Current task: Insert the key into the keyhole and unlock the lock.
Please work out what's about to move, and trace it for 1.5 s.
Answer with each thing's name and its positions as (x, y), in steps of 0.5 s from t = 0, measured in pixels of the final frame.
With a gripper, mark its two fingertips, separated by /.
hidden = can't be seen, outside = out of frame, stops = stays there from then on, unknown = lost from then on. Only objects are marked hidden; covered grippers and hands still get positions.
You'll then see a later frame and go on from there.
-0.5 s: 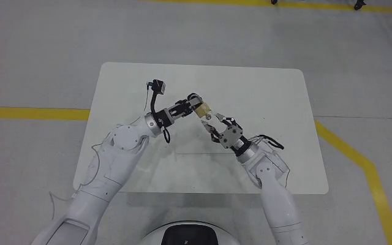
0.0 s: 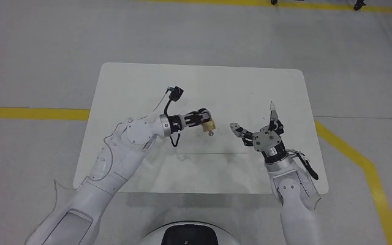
robot's left gripper: (211, 114)/(211, 114) (201, 124)/(218, 124) (152, 98)/(171, 96) (146, 96)/(164, 95)
robot's right gripper: (274, 102)/(230, 125) (273, 102)/(230, 125) (273, 102)/(230, 125) (287, 96)/(242, 116)

